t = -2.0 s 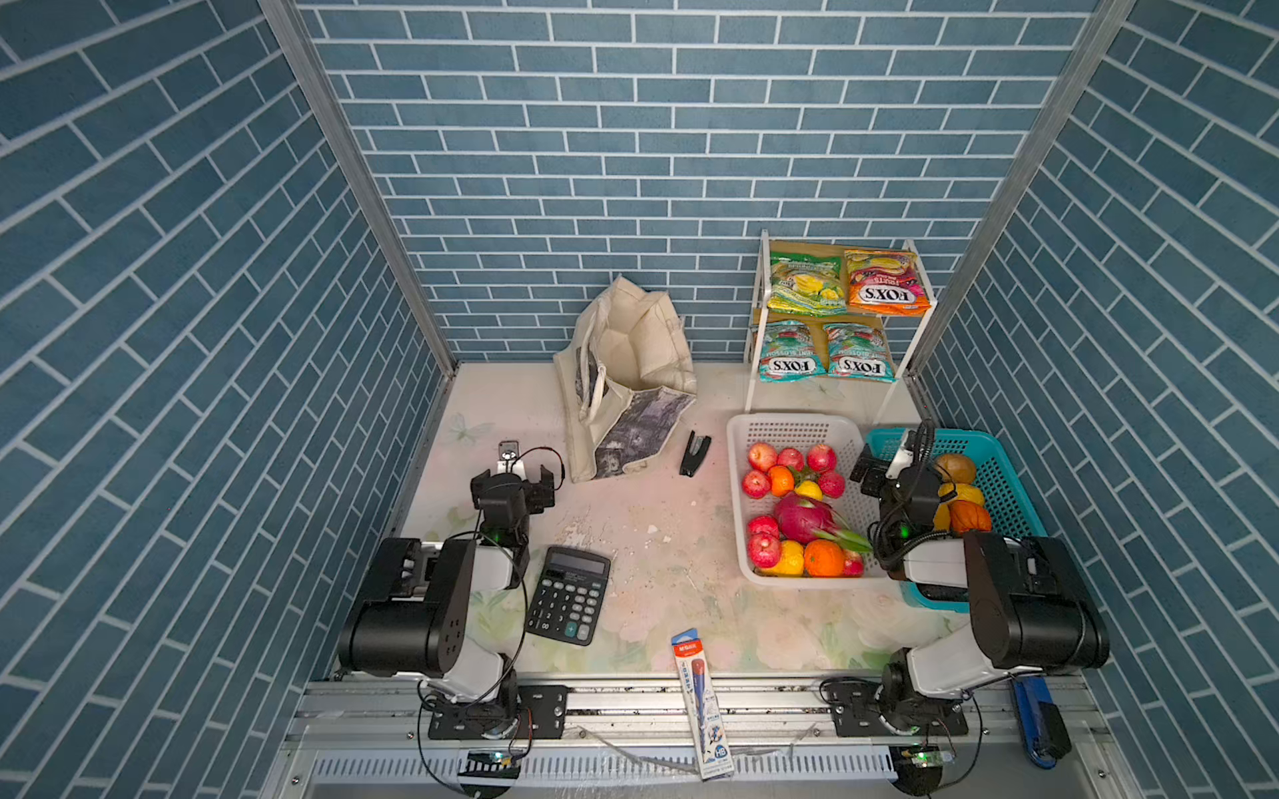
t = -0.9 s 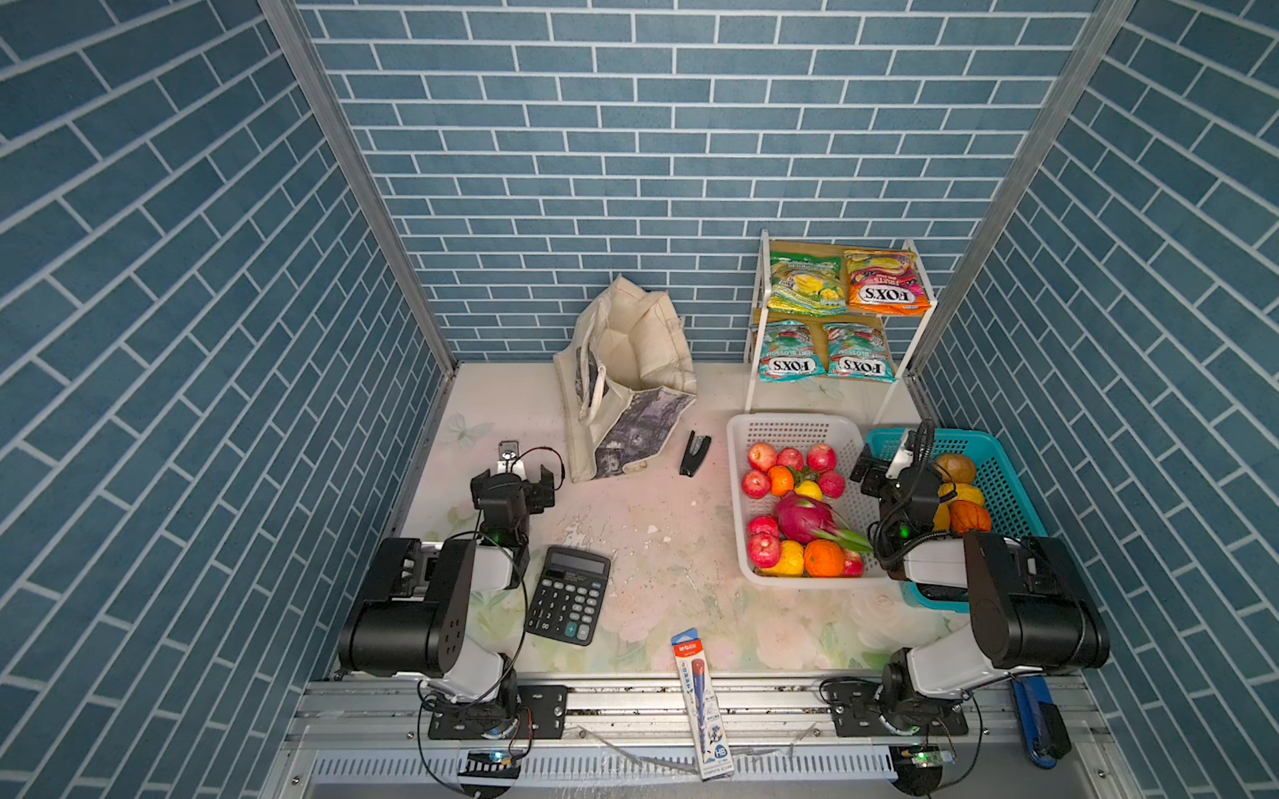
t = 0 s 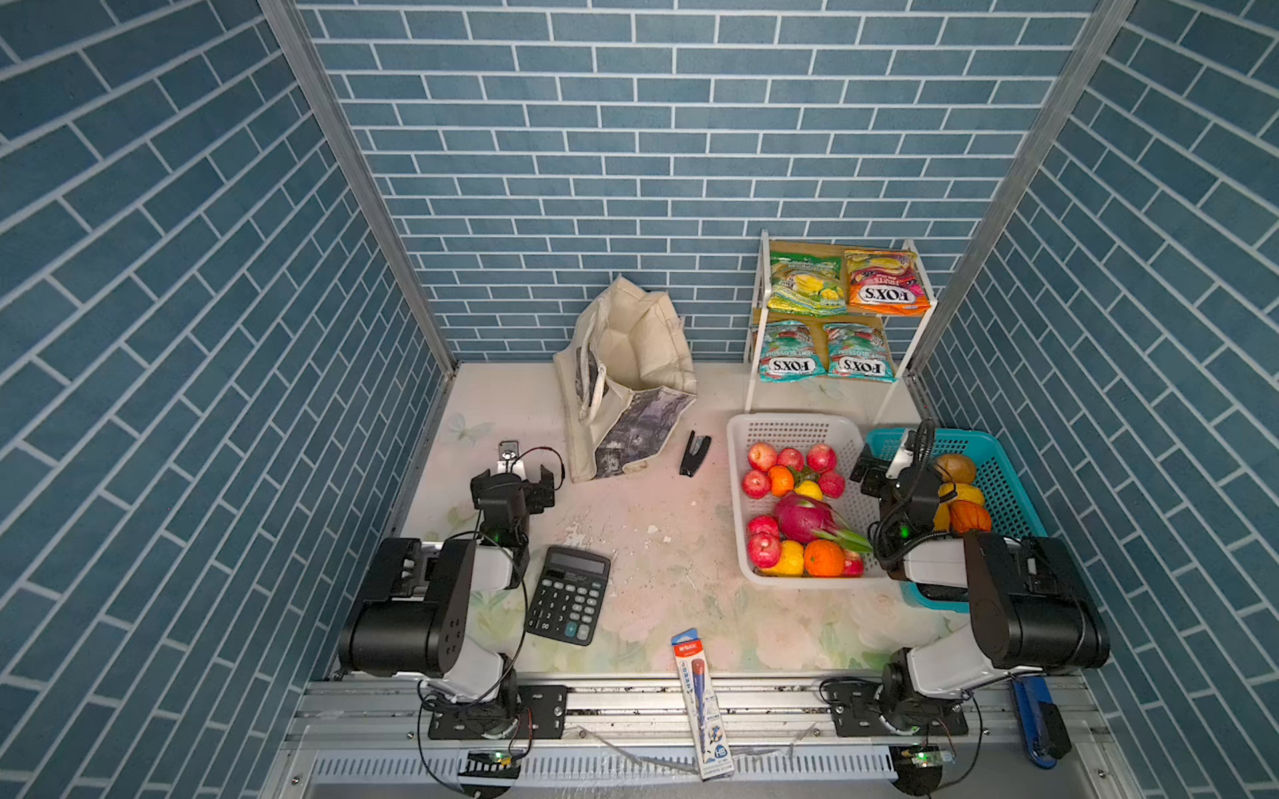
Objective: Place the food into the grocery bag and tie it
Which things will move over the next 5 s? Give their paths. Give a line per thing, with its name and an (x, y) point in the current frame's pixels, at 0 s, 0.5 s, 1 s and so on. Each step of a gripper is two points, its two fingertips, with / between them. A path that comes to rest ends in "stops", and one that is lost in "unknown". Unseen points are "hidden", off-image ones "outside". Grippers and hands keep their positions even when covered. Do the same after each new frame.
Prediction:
beige canvas tote bag: (627, 382) (627, 382) (627, 382) (627, 382) (627, 382) (626, 382) (609, 386) (597, 400) (595, 403) (594, 403) (644, 398)
left gripper: (476, 479)/(550, 471) (464, 475)/(534, 465) (451, 471)/(504, 461) (563, 414)/(570, 373) (605, 387)/(626, 372) (590, 380)/(606, 376) (572, 359)/(577, 353) (575, 364)/(575, 358) (570, 362)/(570, 356) (562, 362)/(562, 356) (578, 388)/(578, 382)
right gripper: (857, 465)/(927, 475) (861, 467)/(931, 479) (883, 464)/(927, 483) (842, 470)/(872, 504) (823, 473)/(851, 507) (814, 462)/(842, 491) (764, 405)/(789, 431) (711, 367)/(731, 393) (674, 382)/(691, 404) (659, 393)/(669, 405) (717, 377)/(722, 385)

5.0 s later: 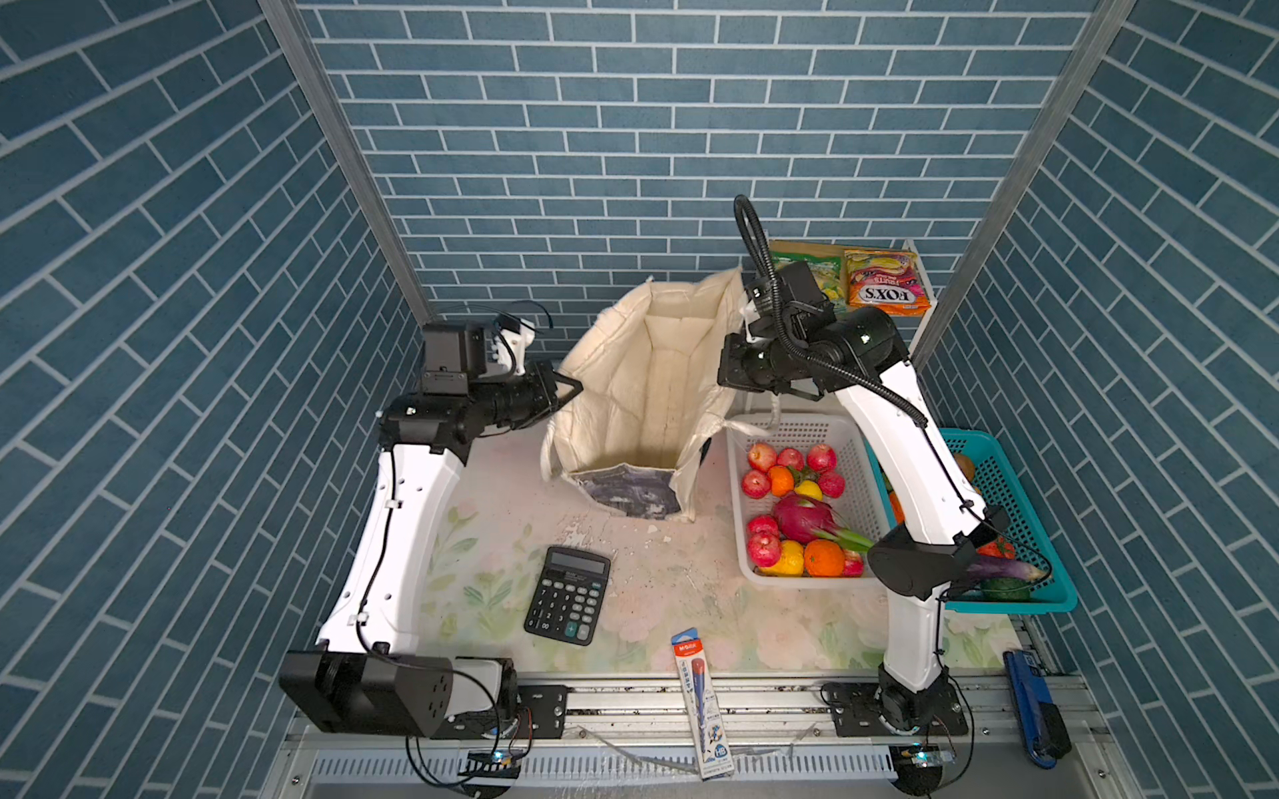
beige canvas tote bag: (647, 398) (659, 479) (654, 475) (627, 475) (632, 477) (632, 477) (630, 483) (632, 487) (642, 475) stops
left gripper: (580, 390)/(580, 384) (600, 459)/(600, 451) (597, 475)/(597, 467) (560, 475)/(560, 467) (580, 453)/(578, 441) (580, 433)/(578, 421) (552, 442)/(554, 434) (543, 440)/(547, 435) (566, 435)/(566, 427) (574, 442)/(573, 434) (568, 451)/(566, 443)
right gripper: (721, 376)/(725, 384) (717, 429)/(723, 437) (714, 426)/(720, 434) (699, 427)/(705, 435) (693, 429)/(699, 437) (692, 427)/(698, 435) (702, 429)/(708, 437) stops

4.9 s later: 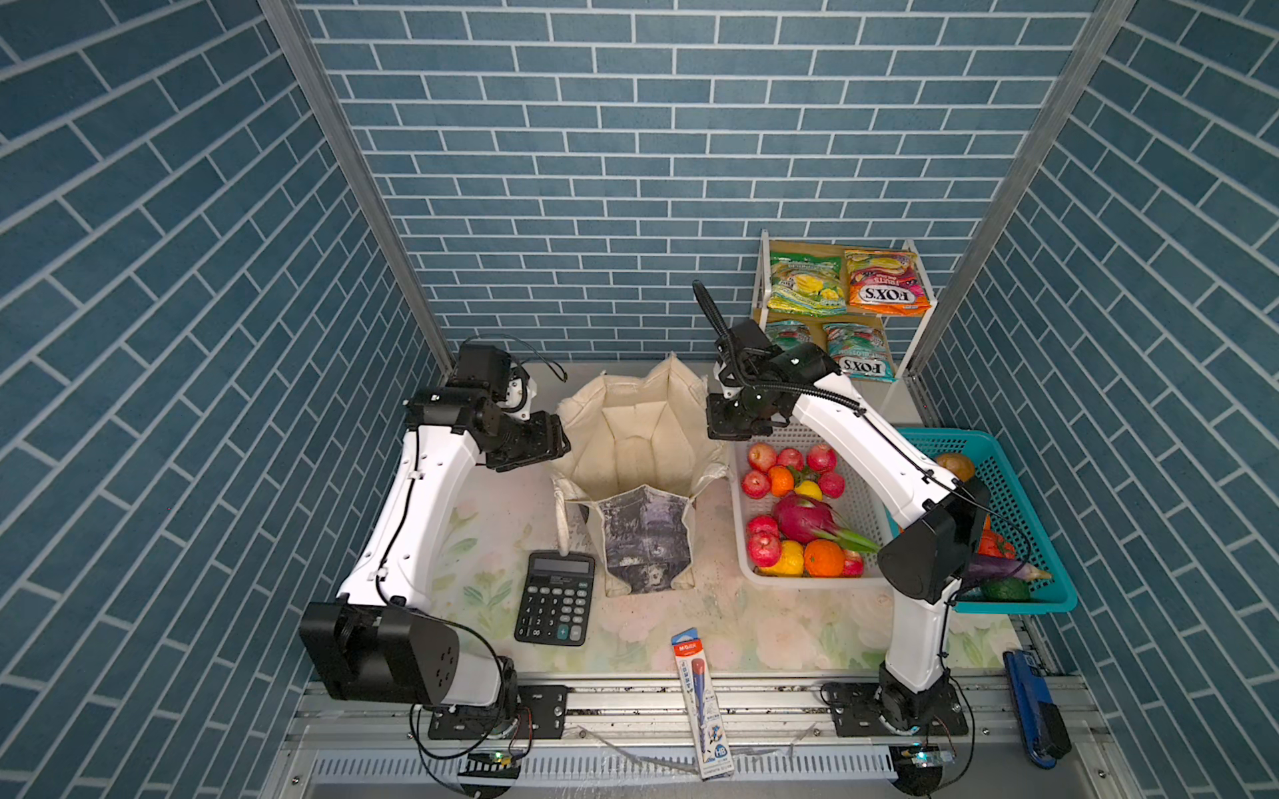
right gripper: (709, 427)/(715, 435) (709, 427)/(715, 435) (701, 423)/(727, 433) (743, 455)/(784, 468) (786, 497)/(834, 512) (790, 522)/(838, 552) (766, 527)/(811, 561) (753, 534)/(797, 569) (746, 537)/(787, 574) (745, 541)/(779, 573) (747, 541)/(777, 571)

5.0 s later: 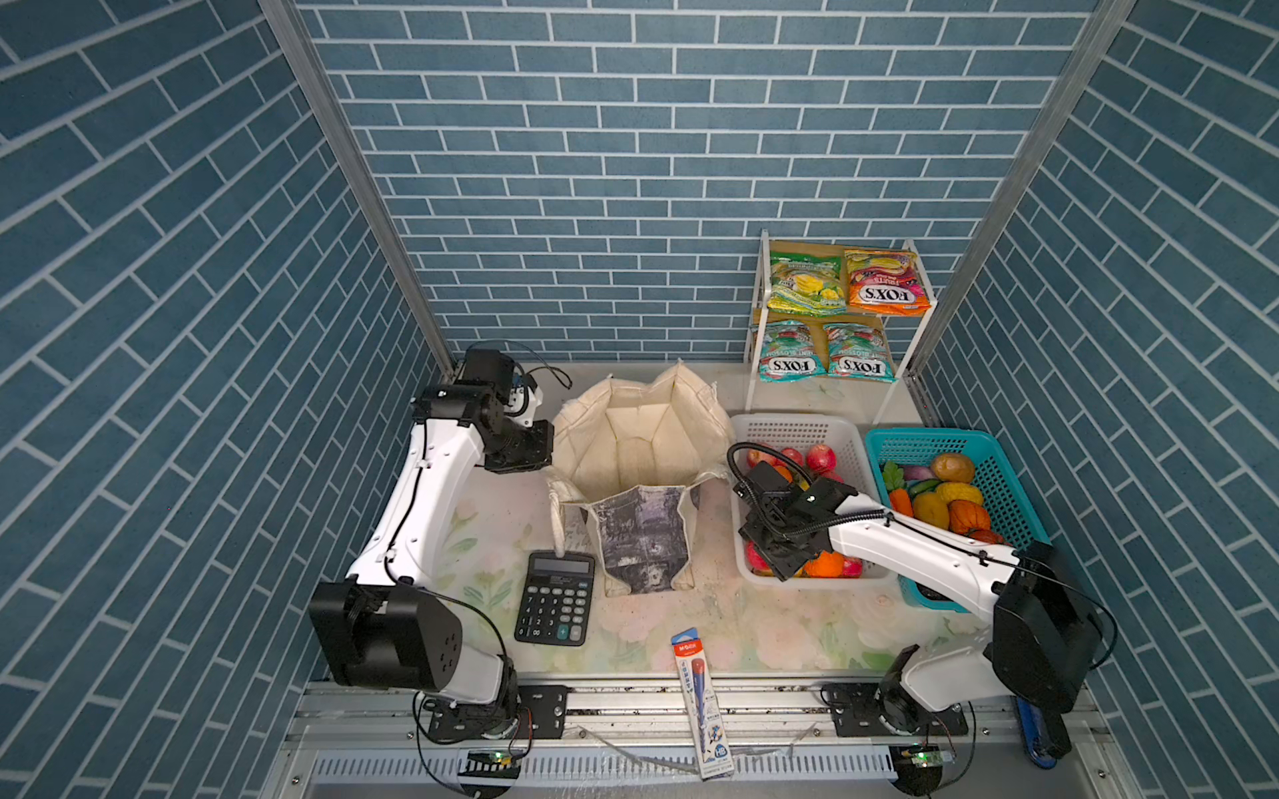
red apple: (761, 553) (781, 463) (677, 409) (647, 453) (630, 463) hidden hidden (625, 497) stops
right gripper: (747, 541)/(777, 571) (769, 453)/(797, 477) (661, 409)/(693, 417) (632, 451)/(664, 453) (616, 463)/(646, 463) (617, 485)/(647, 485) (613, 478)/(658, 476) (645, 465)/(700, 464) (732, 484)/(786, 490) (778, 516)/(829, 527) (786, 528)/(828, 550)

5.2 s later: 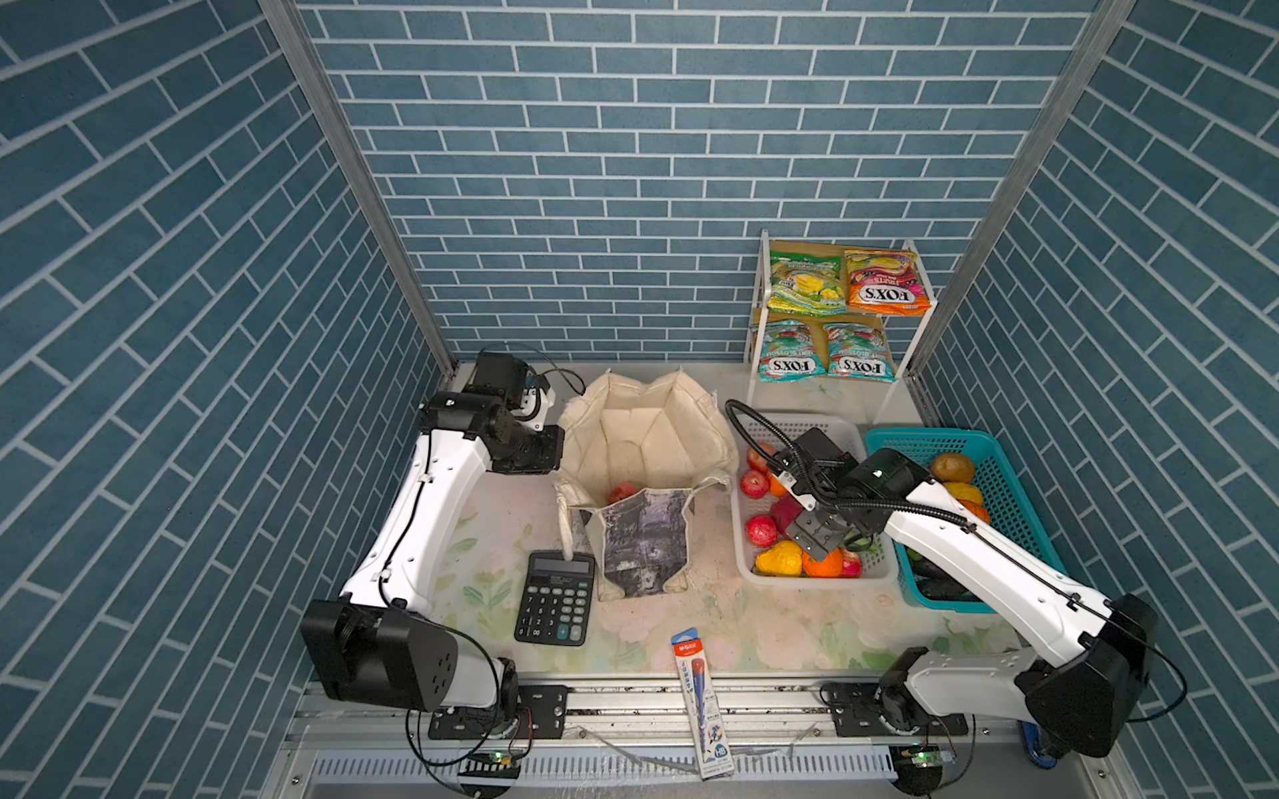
pink dragon fruit with green tip: (815, 523) (815, 523) (815, 523) (815, 523) (815, 523) (823, 511) (795, 451) (697, 417) (660, 419) (639, 429) (643, 450)
right gripper: (789, 533)/(827, 559) (791, 534)/(825, 543) (791, 535)/(825, 521) (795, 539)/(825, 513) (799, 537)/(825, 511) (811, 529)/(835, 499) (796, 481)/(820, 449) (707, 453)/(727, 417) (671, 452)/(691, 417) (649, 458)/(669, 426) (648, 475)/(668, 445)

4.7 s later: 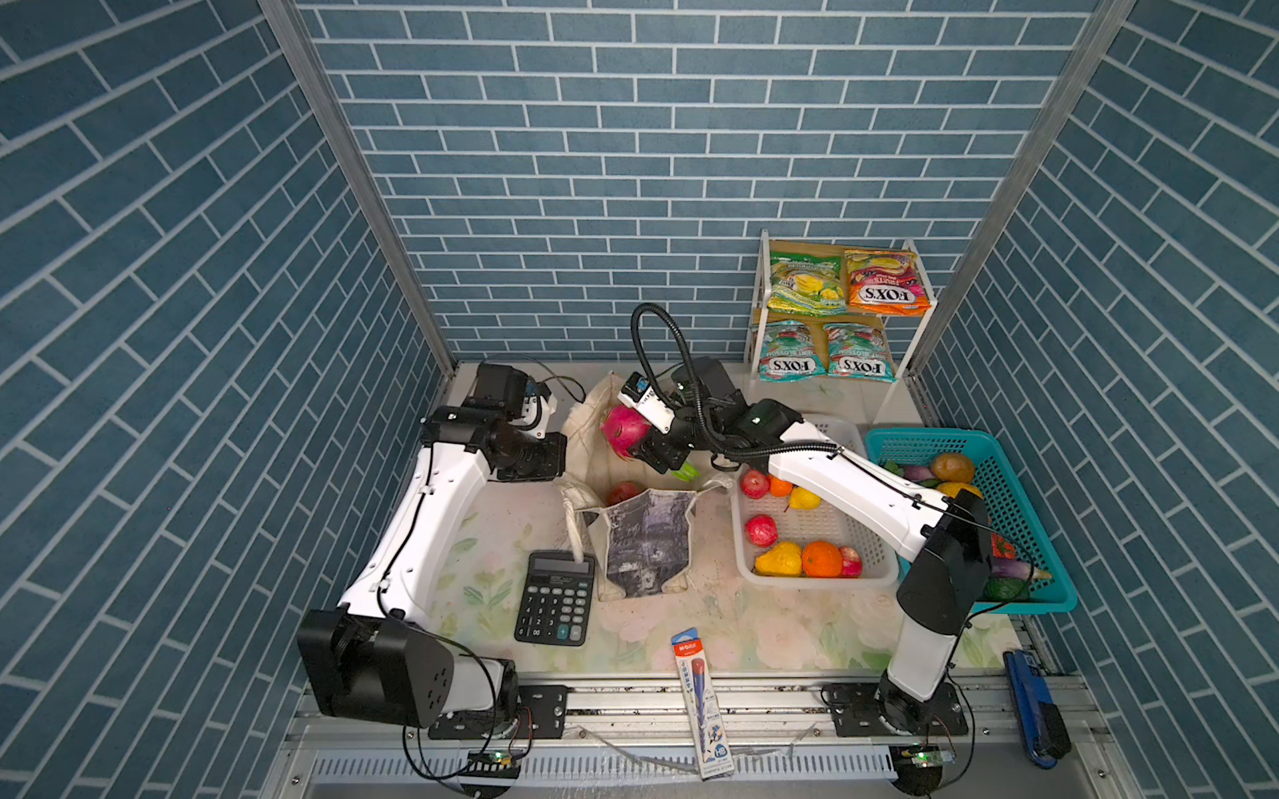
pink dragon fruit with green tip: (642, 439) (643, 457) (642, 467) (638, 471) (628, 483) stops
right gripper: (649, 465)/(669, 435) (647, 481)/(668, 451) (640, 488)/(663, 459) (630, 488)/(665, 458) (652, 456)/(688, 422) (714, 488)/(758, 470) (779, 525)/(832, 524) (803, 544)/(861, 550) (800, 551)/(860, 559) stops

